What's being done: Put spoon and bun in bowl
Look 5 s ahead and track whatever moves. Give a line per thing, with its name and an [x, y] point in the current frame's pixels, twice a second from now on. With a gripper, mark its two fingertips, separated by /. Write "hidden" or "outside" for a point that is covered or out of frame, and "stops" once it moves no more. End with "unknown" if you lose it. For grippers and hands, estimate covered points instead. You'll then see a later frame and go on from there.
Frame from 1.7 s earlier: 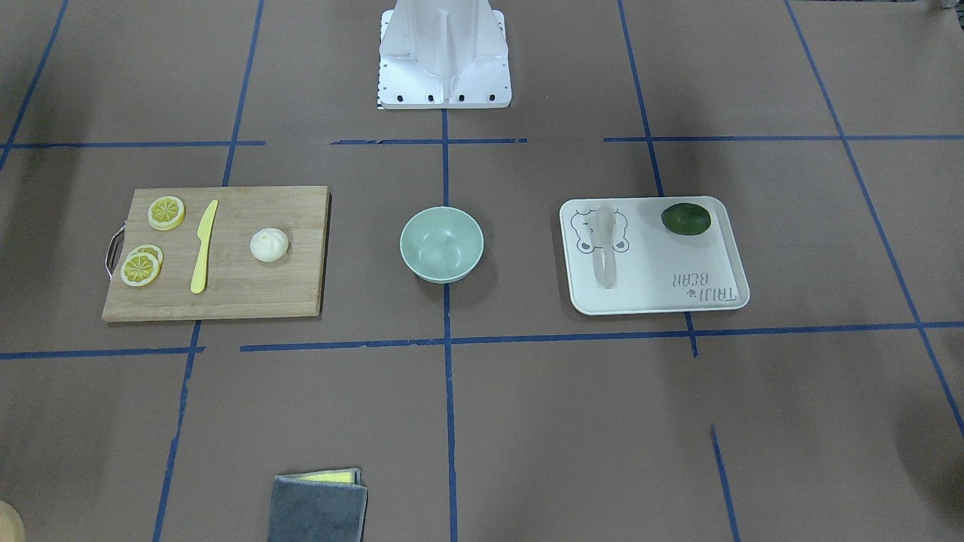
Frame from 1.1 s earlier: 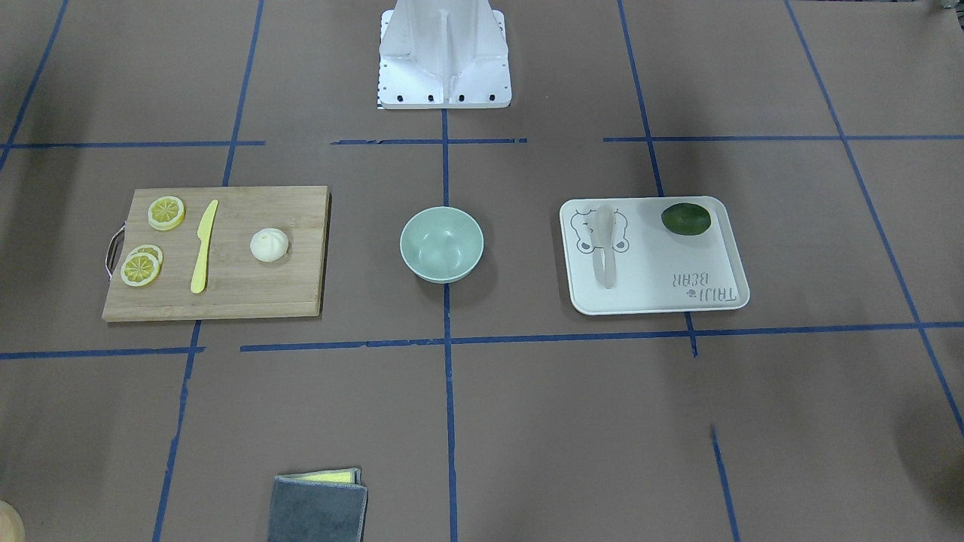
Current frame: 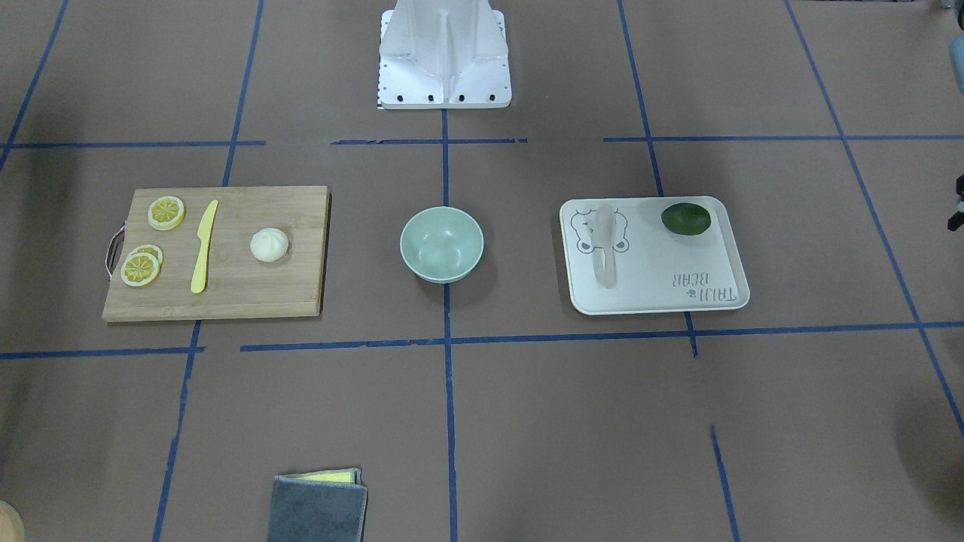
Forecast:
white spoon: [605, 245] [605, 245] [605, 245] [605, 245] [605, 245] [605, 245] [598, 245] [528, 237] [489, 247] [460, 255] [455, 258]
robot's left gripper: outside/[946, 247] [869, 296]/[800, 257] [717, 276]/[660, 254] [654, 272]/[603, 263] [632, 273]/[591, 269] [614, 274]/[597, 272] [600, 268]/[591, 267] [542, 263]/[533, 265] [489, 281]/[482, 284] [469, 275]/[461, 278] [478, 262]/[448, 270]

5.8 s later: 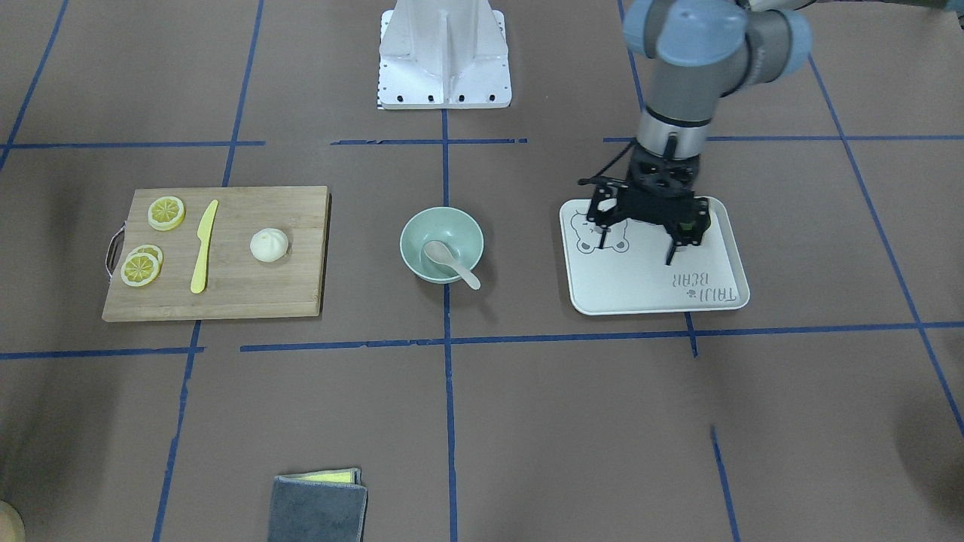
round white bun: [270, 244] [270, 244] [270, 244] [270, 244] [270, 244] [270, 244] [305, 243] [343, 241] [375, 241] [406, 241] [431, 241]
robot's left gripper: [667, 269]/[606, 254] [940, 291]/[865, 268] outside outside outside outside outside outside outside stops
robot's right gripper: outside [104, 189]/[39, 215] [203, 173]/[143, 192] [258, 193]/[201, 206] [293, 226]/[240, 237] [288, 240]/[253, 247] [276, 245]/[270, 246] [330, 242]/[325, 243] [425, 247]/[421, 247] [441, 245]/[437, 245] [463, 241]/[418, 242]

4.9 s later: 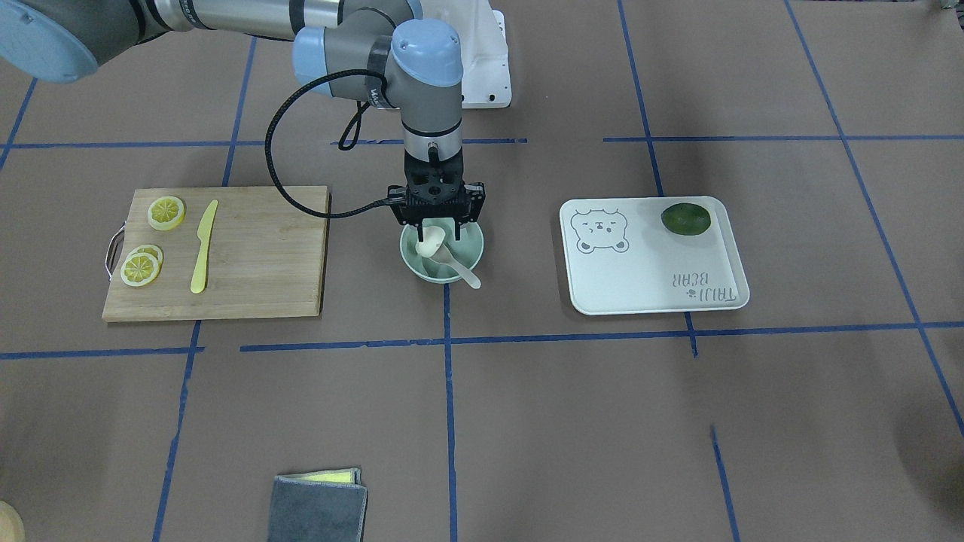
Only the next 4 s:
robot's right gripper: [458, 243]/[423, 244] [439, 255]/[382, 260] [277, 273]/[214, 294] [9, 269]/outside outside outside stops

